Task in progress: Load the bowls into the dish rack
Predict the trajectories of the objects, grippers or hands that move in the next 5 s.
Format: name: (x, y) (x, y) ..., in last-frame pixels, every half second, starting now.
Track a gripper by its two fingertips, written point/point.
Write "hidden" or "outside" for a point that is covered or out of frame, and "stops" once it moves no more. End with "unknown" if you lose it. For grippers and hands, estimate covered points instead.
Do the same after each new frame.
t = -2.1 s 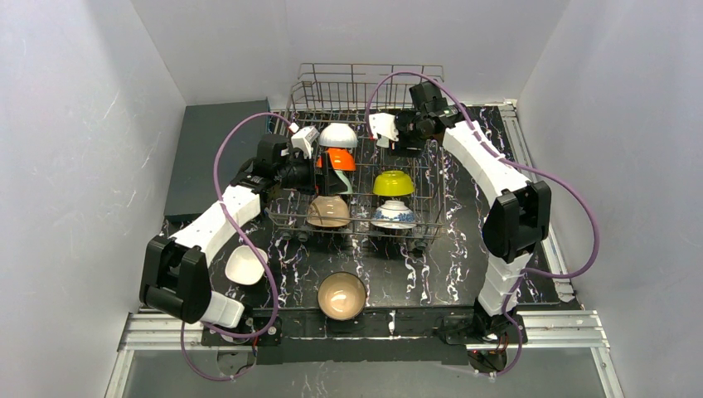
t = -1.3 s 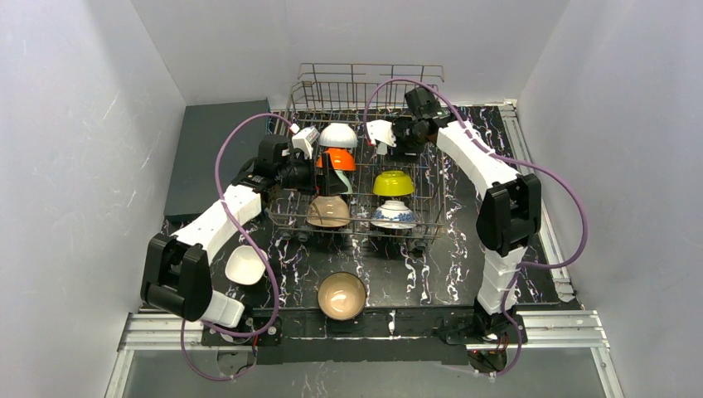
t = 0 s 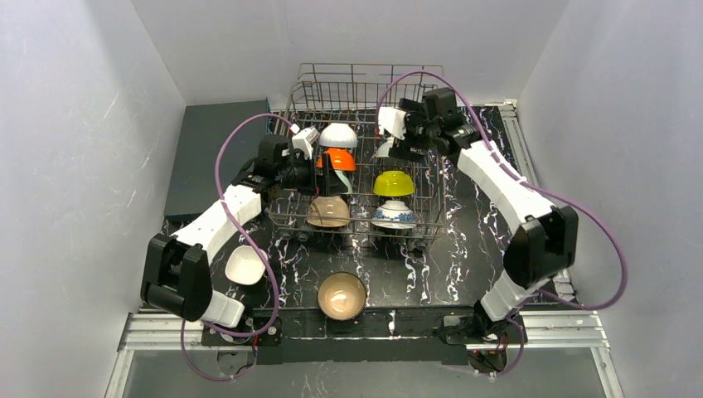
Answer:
blue bowl with tan interior: (342, 296) (342, 296) (342, 296) (342, 296) (342, 296) (341, 289) (344, 266) (346, 205) (347, 145) (338, 135) (330, 127)
robot's left gripper: (327, 186)/(347, 188) (306, 177)/(330, 183) (302, 230)/(320, 232) (308, 287)/(328, 289) (314, 298)/(328, 300) (323, 295)/(325, 295) (328, 259)/(330, 260) (341, 197)/(343, 198) (335, 146)/(337, 146) (330, 136)/(331, 136) (324, 131)/(325, 131)
robot's right gripper: (404, 149)/(411, 118) (414, 146)/(443, 133) (408, 176)/(437, 169) (399, 179)/(425, 174) (394, 180)/(419, 175) (392, 180)/(416, 176) (387, 177)/(408, 172) (383, 164)/(403, 159) (369, 146)/(386, 144) (350, 145)/(362, 144) (335, 142)/(345, 141)

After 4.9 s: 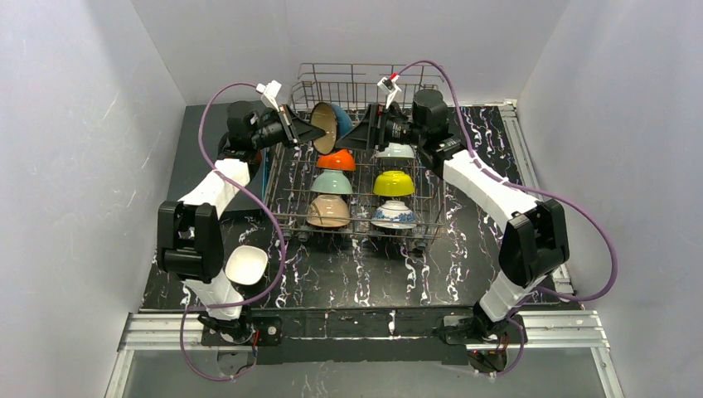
blue bowl with tan interior: (331, 128) (330, 129) (331, 132) (330, 135) (328, 136) (328, 137) (329, 141) (365, 178) stops
robot's left gripper: (324, 132)/(325, 132) (323, 130)/(324, 130) (326, 136)/(327, 136) (326, 140)/(327, 140) (323, 141)/(324, 140) (321, 141)/(322, 140) (323, 143)/(328, 139) (323, 142)/(331, 138) (327, 146)/(337, 142) (345, 158)/(371, 162) (351, 176)/(378, 184)
robot's right gripper: (336, 143)/(346, 142) (332, 141)/(346, 139) (333, 132)/(349, 127) (329, 139)/(345, 141) (327, 139)/(343, 141) (327, 141)/(343, 142) (331, 144)/(347, 141) (379, 122)/(379, 122) (379, 125)/(379, 125) (406, 148)/(416, 148) (416, 155)/(438, 155)

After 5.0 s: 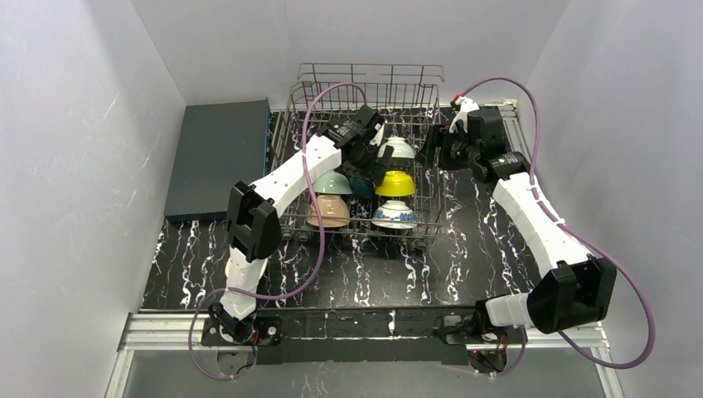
blue bowl with tan interior: (364, 178) (364, 178) (364, 178) (364, 178) (364, 178) (364, 175) (365, 163) (368, 147) (385, 133) (409, 120) (413, 116)
robot's left gripper: (351, 176)/(378, 183) (358, 163)/(366, 165) (350, 156)/(365, 164) (332, 160)/(361, 172) (302, 169)/(336, 173) (301, 175)/(335, 179) (297, 174)/(331, 178) (298, 171)/(330, 172) (317, 167)/(344, 171) (353, 179)/(379, 185) (370, 168)/(395, 180)
robot's right gripper: (416, 157)/(438, 157) (415, 163)/(437, 162) (414, 163)/(435, 163) (400, 166)/(417, 165) (364, 171)/(376, 171) (356, 174)/(358, 174) (354, 173)/(354, 173) (358, 146)/(358, 146) (360, 134)/(360, 134) (397, 118)/(397, 118) (418, 122)/(418, 122)

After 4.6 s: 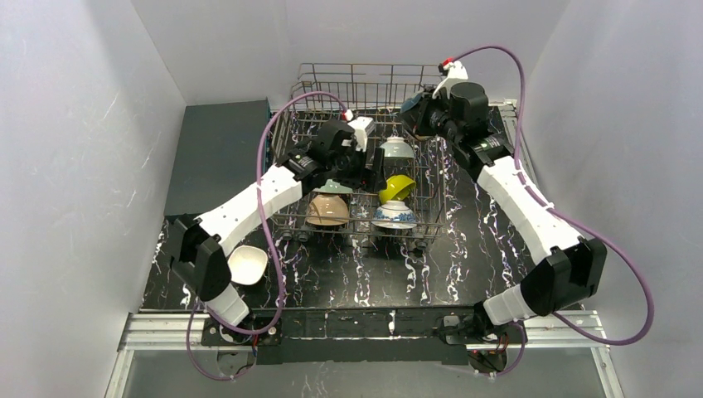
blue bowl with tan interior: (417, 117) (412, 115) (404, 113) (388, 108) (395, 101) (394, 109) (396, 114) (401, 115) (397, 109) stops
robot's left gripper: (359, 178)/(385, 185) (371, 163)/(397, 176) (361, 131)/(388, 142) (329, 157)/(356, 166) (321, 164)/(347, 176) (320, 167)/(347, 179) stops
robot's right gripper: (404, 114)/(404, 114) (414, 120)/(414, 120) (395, 102)/(395, 102) (377, 101)/(377, 101) (383, 90)/(383, 90) (385, 98)/(385, 98) (393, 103)/(393, 103) (402, 106)/(402, 108) (409, 108)/(409, 119) (415, 105)/(420, 118) (401, 81)/(418, 87)

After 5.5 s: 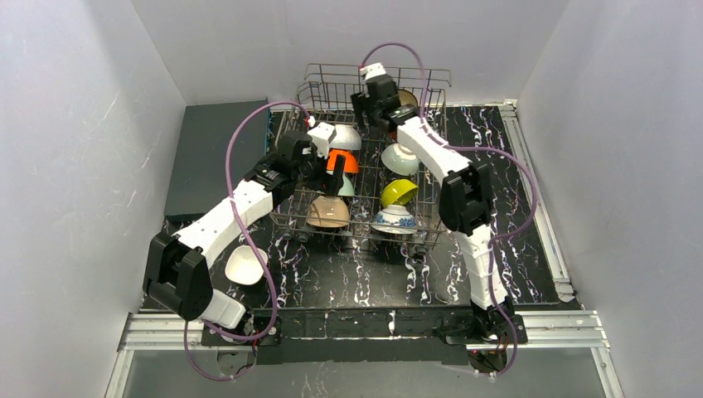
blue bowl with tan interior: (401, 107) (402, 107) (404, 108) (405, 107) (392, 101) (382, 98) (382, 104) stops
robot's left gripper: (315, 172)/(342, 183) (316, 171)/(342, 182) (315, 173)/(342, 183) (315, 173)/(342, 183) (315, 173)/(342, 183) (315, 172)/(341, 183) (315, 172)/(341, 182) (343, 113)/(371, 125) (358, 117)/(384, 129) (366, 101)/(389, 113) (369, 97)/(388, 110)
robot's right gripper: (365, 118)/(389, 111) (378, 124)/(394, 116) (387, 118)/(387, 118) (387, 111)/(387, 111) (393, 92)/(393, 92) (385, 88)/(385, 88) (388, 96)/(388, 96) stops

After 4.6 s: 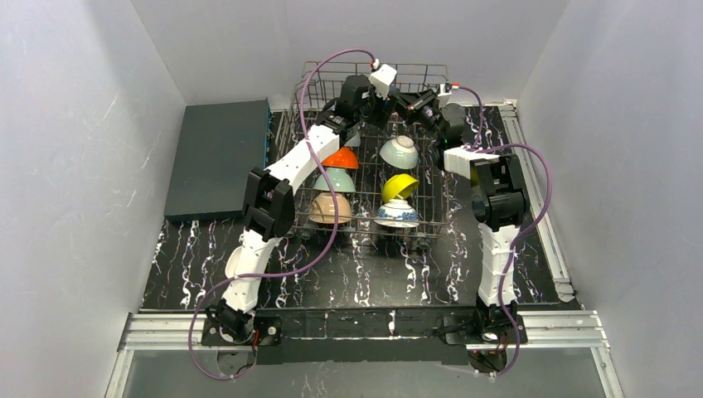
blue bowl with tan interior: (383, 106) (383, 107) (381, 110) (373, 116) (371, 116) (368, 118) (365, 122) (362, 121) (365, 120) (367, 123) (368, 126)
robot's left gripper: (369, 100)/(388, 111) (369, 97)/(388, 110) (364, 97)/(382, 111) (363, 97)/(365, 99) (360, 97)/(362, 98) (350, 88)/(353, 89) (339, 99)/(342, 99) (345, 104)/(348, 105) (350, 103)/(353, 104) stops
robot's right gripper: (387, 94)/(387, 94) (389, 93)/(389, 93) (387, 91)/(386, 98) (396, 103)/(400, 113) (393, 98)/(403, 106) (389, 96)/(401, 102) (381, 111)/(389, 119) (367, 113)/(368, 122) (356, 128)/(357, 139) (359, 123)/(359, 131) (358, 130)/(359, 137)

